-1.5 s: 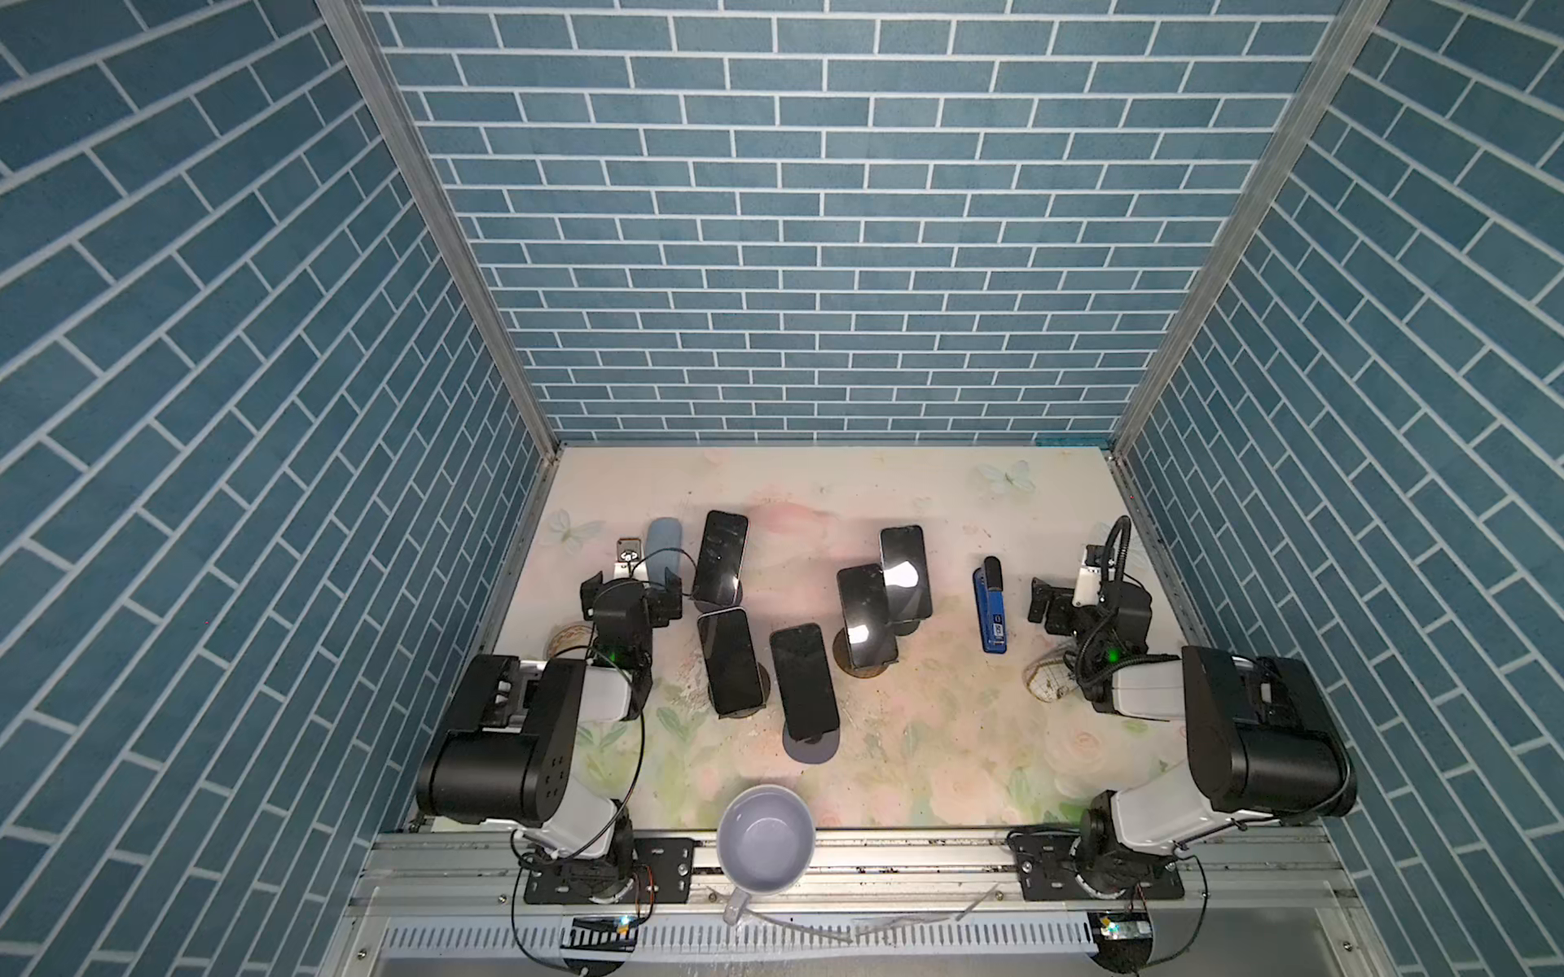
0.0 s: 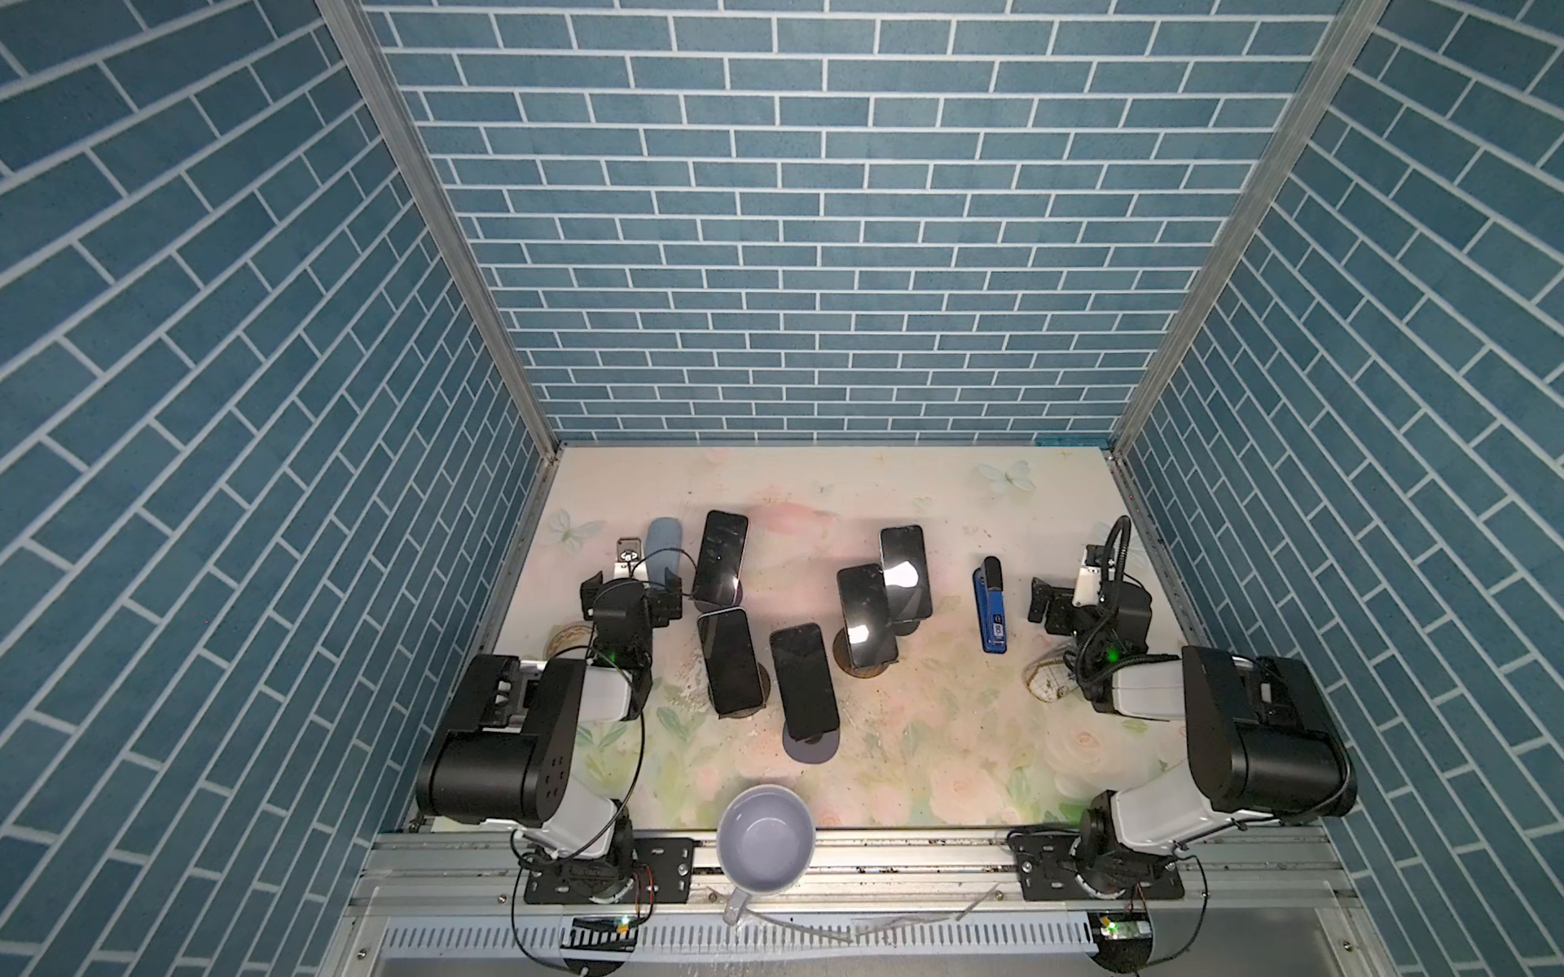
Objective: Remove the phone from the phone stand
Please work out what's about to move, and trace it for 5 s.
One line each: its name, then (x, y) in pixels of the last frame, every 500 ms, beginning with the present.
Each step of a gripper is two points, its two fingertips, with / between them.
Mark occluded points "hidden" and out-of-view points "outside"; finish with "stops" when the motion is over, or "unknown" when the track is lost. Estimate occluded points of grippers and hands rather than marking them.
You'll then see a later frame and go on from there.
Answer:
black smartphone: (907, 574) (907, 574) (907, 574) (907, 574) (907, 574) (907, 574) (907, 574) (907, 573) (907, 567) (929, 552) (965, 625)
robot's left gripper: (605, 574)/(666, 572) (587, 565)/(651, 557) (573, 553)/(638, 530) (630, 549)/(695, 535) (651, 545)/(714, 535) (651, 539)/(714, 531) (652, 538)/(716, 531) (650, 538)/(714, 531) (649, 538)/(713, 531) (664, 538)/(726, 535) (690, 534)/(752, 537)
robot's right gripper: (1034, 582)/(1091, 587) (1051, 550)/(1111, 558) (1014, 523)/(1072, 536) (928, 528)/(982, 532) (880, 532)/(933, 531) (866, 536)/(920, 531) (873, 548)/(921, 542) (875, 549)/(915, 543) (875, 541)/(917, 535) (904, 523)/(947, 519) (936, 593)/(980, 591)

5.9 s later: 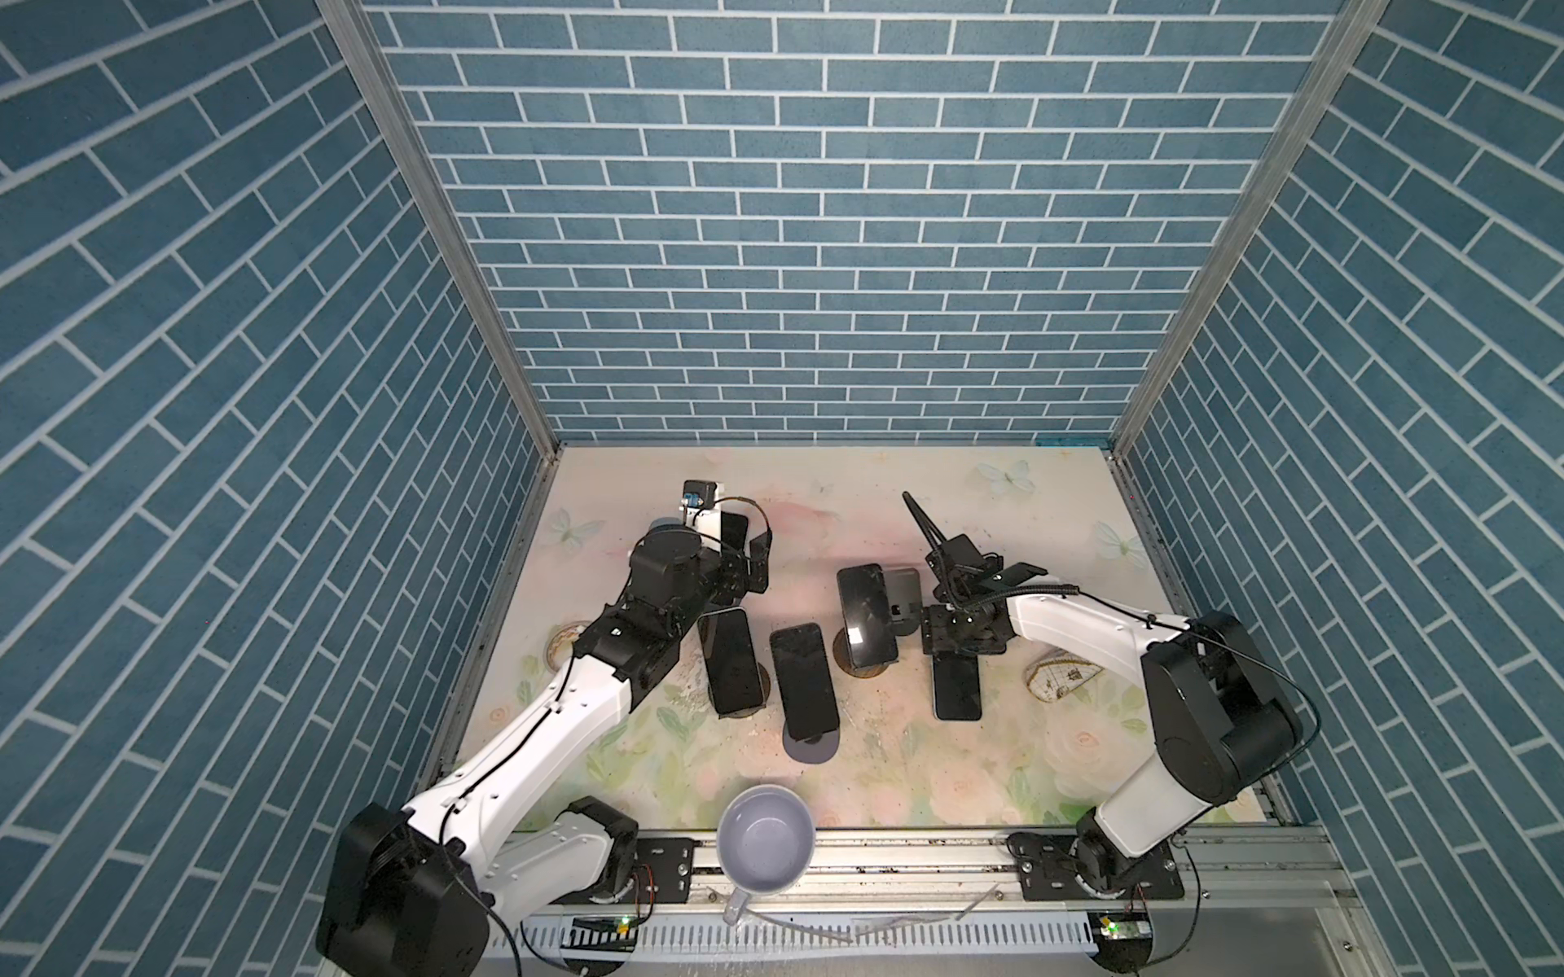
robot's right gripper: (927, 642)/(969, 643) (930, 646)/(973, 645) (928, 647)/(971, 646) (928, 646)/(971, 645) (929, 646)/(971, 645) (928, 647)/(972, 645) (926, 645)/(972, 644) (933, 638)/(981, 637) (924, 596)/(968, 596) (900, 575)/(942, 575) (889, 574)/(932, 575)

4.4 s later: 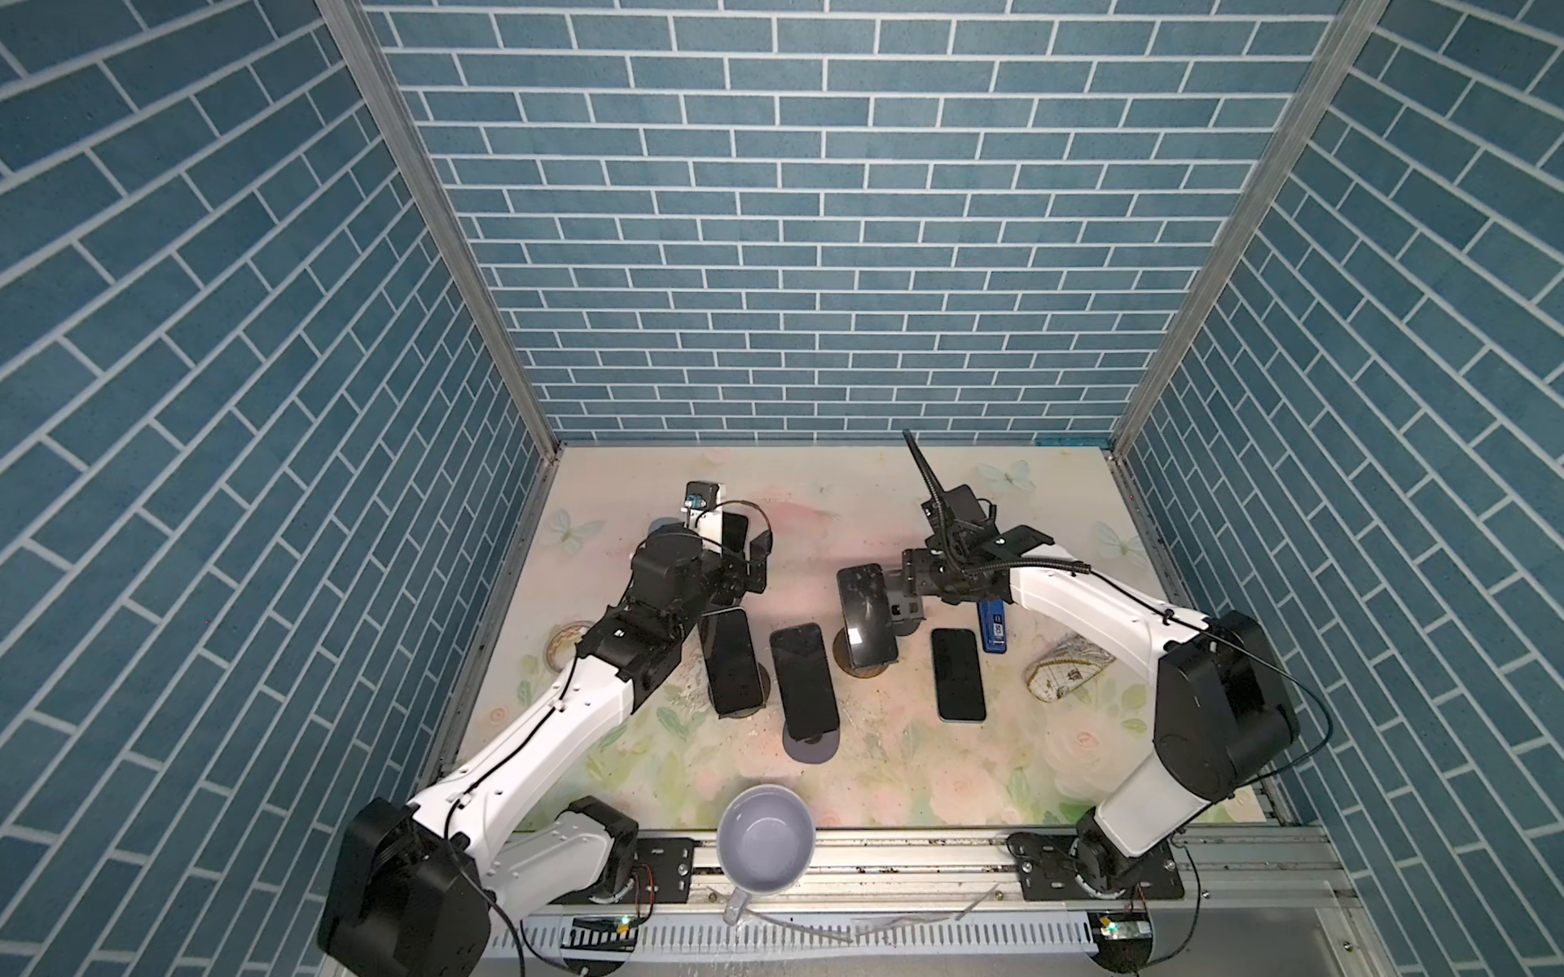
dark gray phone stand: (904, 601) (904, 601) (904, 601) (906, 601) (907, 601) (908, 602) (918, 595) (925, 574) (927, 541) (930, 525) (931, 525)
robot's right gripper: (903, 577)/(945, 578) (892, 575)/(935, 575) (882, 576)/(925, 577) (885, 575)/(922, 576) (901, 578)/(933, 578) (903, 583)/(925, 583) (915, 579)/(921, 579) (919, 561)/(920, 561) (918, 519)/(919, 519) (933, 502)/(939, 505) (931, 514)/(957, 529)

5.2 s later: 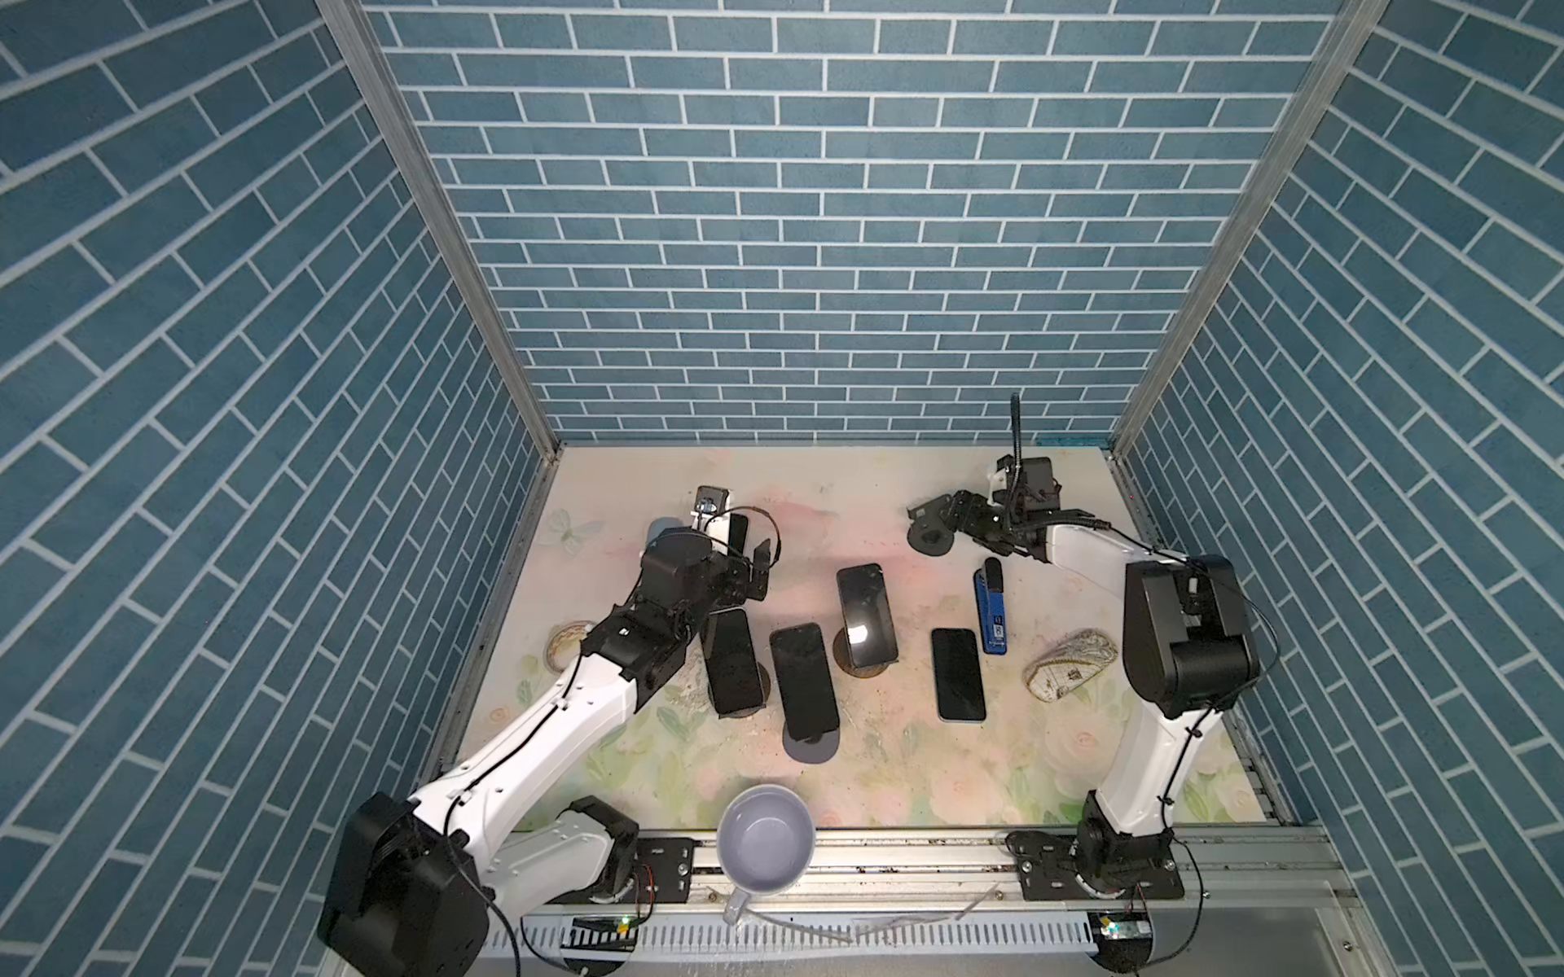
black smartphone: (865, 616) (865, 616) (865, 616) (865, 616) (865, 616) (865, 616) (865, 616) (865, 616) (865, 613) (865, 603) (911, 554)
robot's right gripper: (939, 513)/(973, 530) (933, 516)/(974, 526) (900, 550)/(946, 552) (868, 579)/(923, 573) (847, 599)/(902, 588) (839, 606)/(890, 594) (838, 614)/(884, 603) (839, 612)/(881, 602) (839, 612)/(880, 602) (841, 595)/(883, 586) (889, 544)/(932, 544)

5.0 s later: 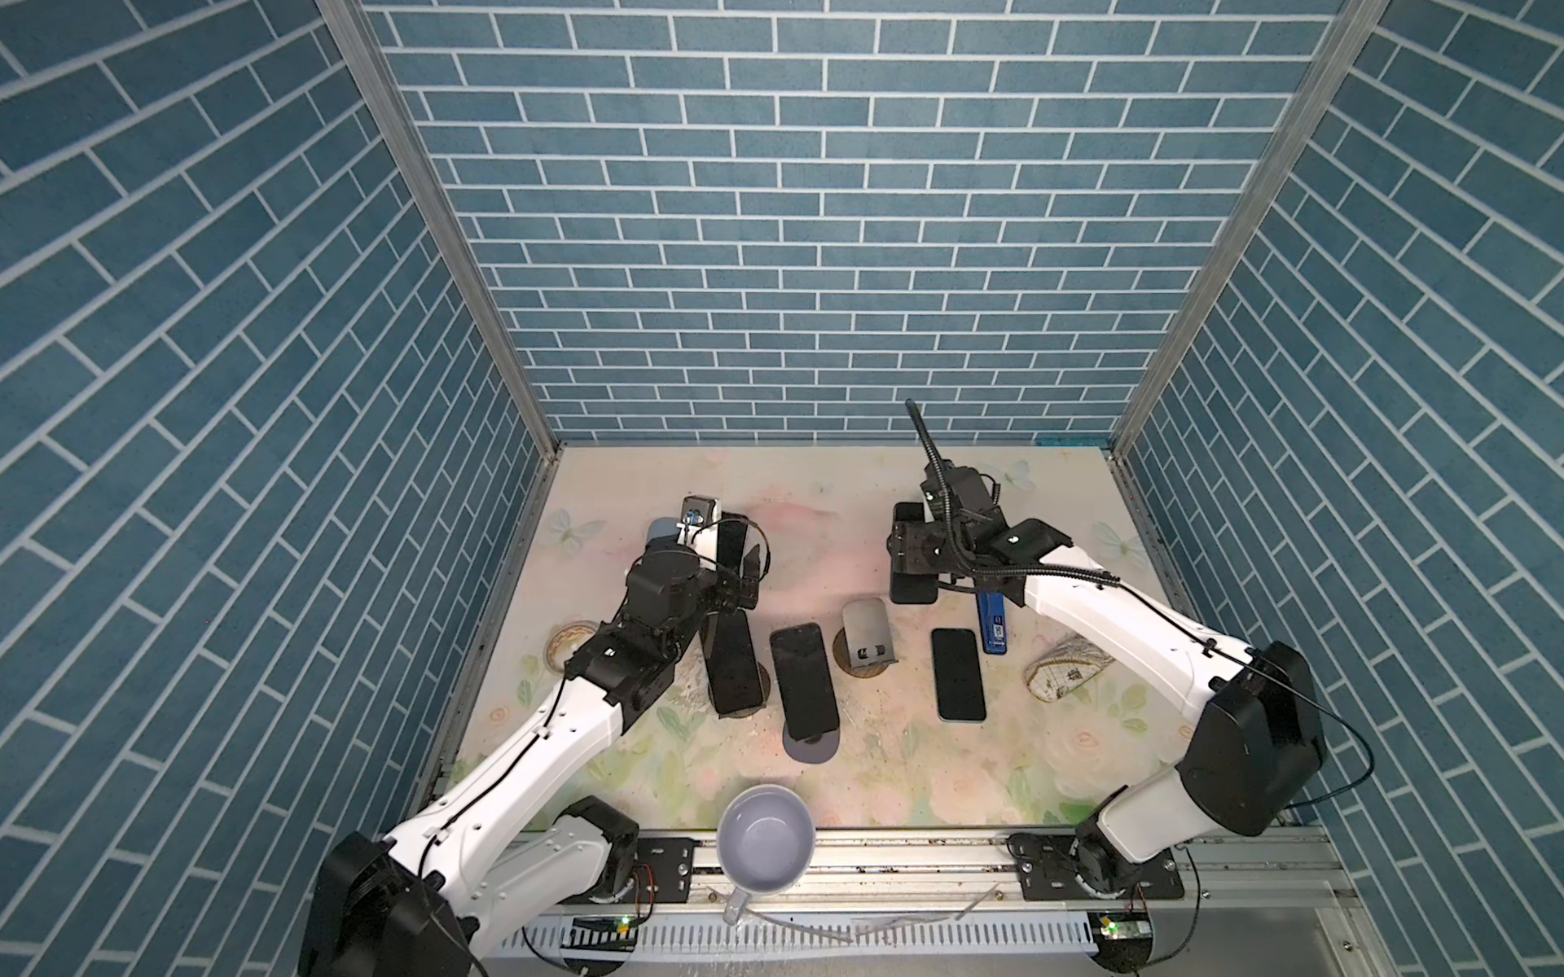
black smartphone: (911, 554) (934, 567) (946, 579) (943, 574) (948, 586) (948, 594) (949, 602) stops
robot's right gripper: (889, 544)/(932, 544) (915, 553)/(957, 557) (925, 566)/(965, 571) (923, 563)/(963, 567) (926, 575)/(967, 577) (927, 583)/(968, 584) (926, 589)/(966, 591) (927, 601)/(968, 604) stops

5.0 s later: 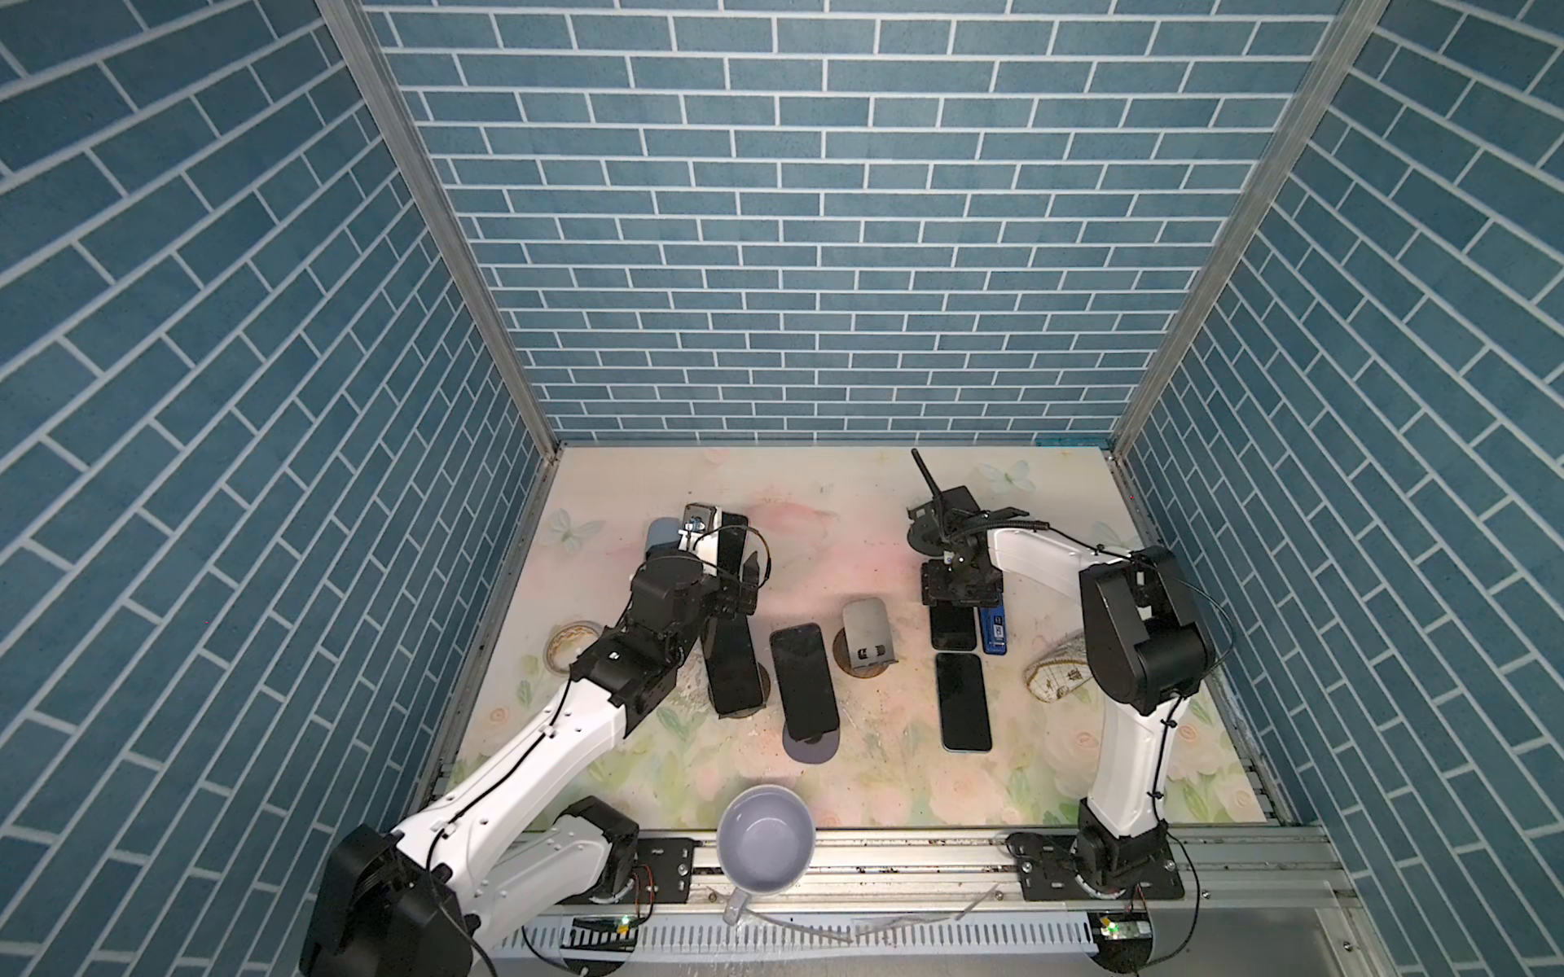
phone stand with wooden base: (865, 637) (865, 637) (865, 637) (865, 637) (865, 637) (865, 637) (865, 637) (867, 615) (872, 561) (869, 549) (868, 547)
robot's right gripper: (927, 602)/(967, 604) (926, 602)/(969, 604) (924, 601)/(969, 603) (896, 574)/(948, 572) (851, 587)/(904, 577) (835, 612)/(885, 601) (843, 628)/(882, 619) (844, 617)/(883, 609) (854, 549)/(891, 548) (850, 539)/(886, 536) (850, 531)/(886, 529)

